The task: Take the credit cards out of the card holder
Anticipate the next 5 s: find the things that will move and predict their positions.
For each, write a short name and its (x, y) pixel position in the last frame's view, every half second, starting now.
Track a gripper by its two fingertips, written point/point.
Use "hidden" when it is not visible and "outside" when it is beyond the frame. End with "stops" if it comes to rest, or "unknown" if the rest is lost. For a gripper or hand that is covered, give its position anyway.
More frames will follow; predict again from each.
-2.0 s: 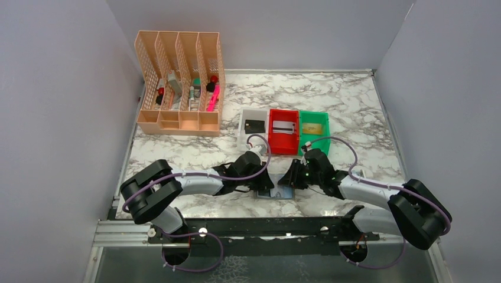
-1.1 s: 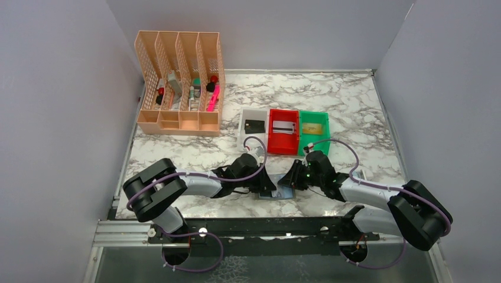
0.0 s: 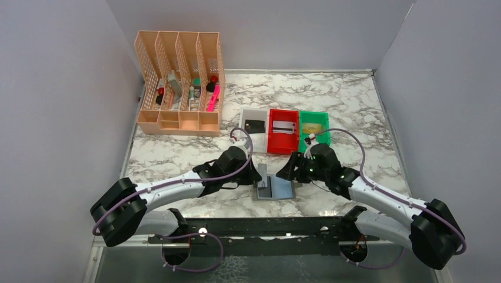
silver credit card: (262, 176) (261, 172) (266, 174) (269, 175) (270, 175) (275, 173) (289, 158) (297, 145) (285, 124) hidden hidden
robot's left gripper: (261, 177)/(261, 177) (259, 175)/(259, 175) (264, 178)/(264, 178) (267, 179)/(267, 179) (266, 179)/(267, 179) (258, 176)/(268, 179) (228, 151)/(249, 154) (201, 150)/(225, 152) stops
robot's right gripper: (277, 175)/(287, 176) (273, 180)/(280, 181) (271, 176)/(275, 176) (272, 176)/(273, 176) (273, 176)/(273, 176) (276, 176)/(276, 176) (292, 159)/(292, 159) (299, 147)/(299, 147) (286, 125)/(286, 125) stops

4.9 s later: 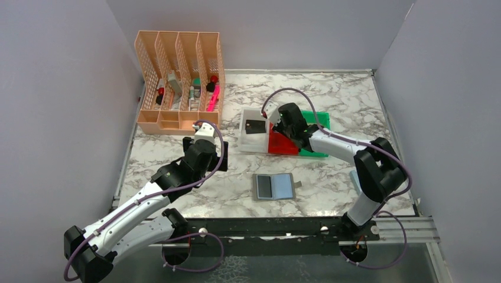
robot's right gripper: (288, 124)/(288, 124) (286, 126)/(286, 126) (282, 123)/(283, 123) (281, 121)/(281, 121) (280, 124)/(281, 123) (281, 129)/(282, 125) (282, 130)/(283, 126) (282, 132)/(284, 126) (275, 128)/(277, 127) (276, 141)/(276, 141) (278, 134)/(278, 134)

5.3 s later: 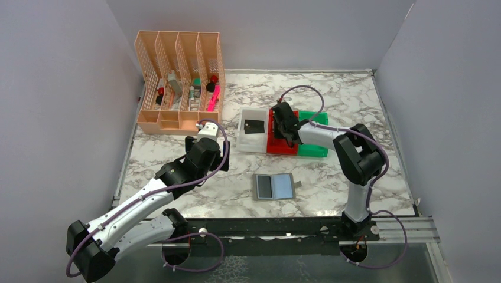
robot's left gripper: (202, 153)/(226, 156) (202, 153)/(226, 156) (202, 153)/(226, 156) (203, 154)/(226, 158) (223, 158)/(244, 163) (254, 176)/(264, 179) (261, 187)/(266, 189) (257, 190)/(261, 191) stops
robot's right gripper: (278, 132)/(278, 132) (277, 130)/(278, 130) (282, 122)/(286, 123) (286, 151)/(294, 152) (276, 178)/(281, 179) (273, 186)/(276, 187) (271, 187)/(274, 188) (271, 187)/(274, 187) (269, 186)/(272, 186) (269, 186)/(269, 186) (273, 184)/(273, 184)

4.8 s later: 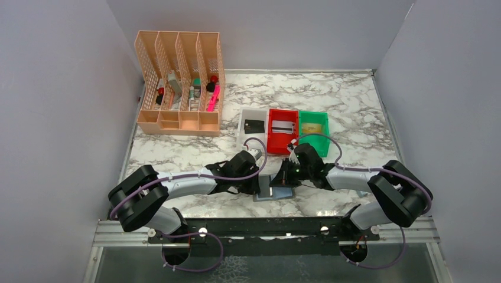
robot's left gripper: (257, 191)/(260, 191) (256, 190)/(261, 191) (261, 182)/(268, 184) (258, 189)/(264, 191) (258, 189)/(263, 191) (258, 190)/(263, 191) (267, 177)/(274, 180) (264, 187)/(270, 189) stops

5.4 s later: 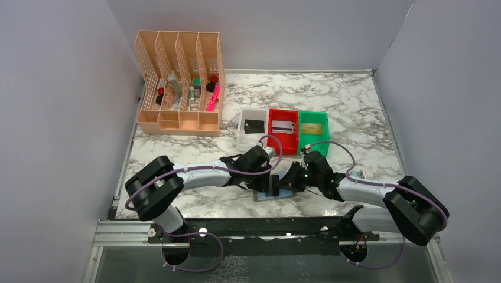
black credit card: (272, 185) (272, 185) (274, 185) (277, 184) (279, 182) (279, 178) (277, 171) (268, 145) (251, 128) hidden hidden
robot's left gripper: (265, 189)/(269, 191) (265, 190)/(269, 191) (265, 190)/(269, 191) (264, 189)/(268, 191) (260, 184)/(266, 186) (235, 164)/(253, 168) (199, 152)/(222, 151) (192, 150)/(216, 149) stops
robot's right gripper: (277, 185)/(278, 185) (276, 185)/(278, 186) (277, 185)/(277, 185) (282, 184)/(282, 184) (283, 181)/(283, 181) (283, 179)/(283, 179) (281, 171)/(281, 171) (270, 145)/(270, 145) (254, 130)/(254, 130) (252, 126)/(252, 126) (253, 125)/(253, 125)

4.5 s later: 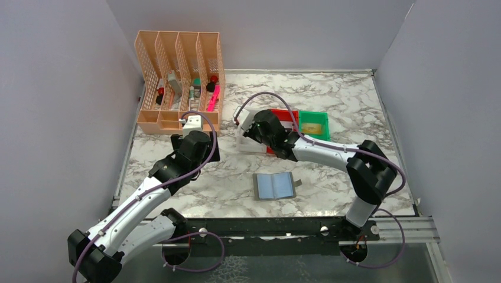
robot's right gripper: (252, 126)/(252, 126) (253, 125)/(253, 125) (251, 126)/(251, 126) (253, 125)/(253, 123) (252, 126)/(254, 121) (251, 123)/(255, 117) (246, 128)/(247, 128) (249, 133)/(250, 133) (251, 129)/(252, 128) (250, 125)/(254, 124) (258, 134)/(261, 133)

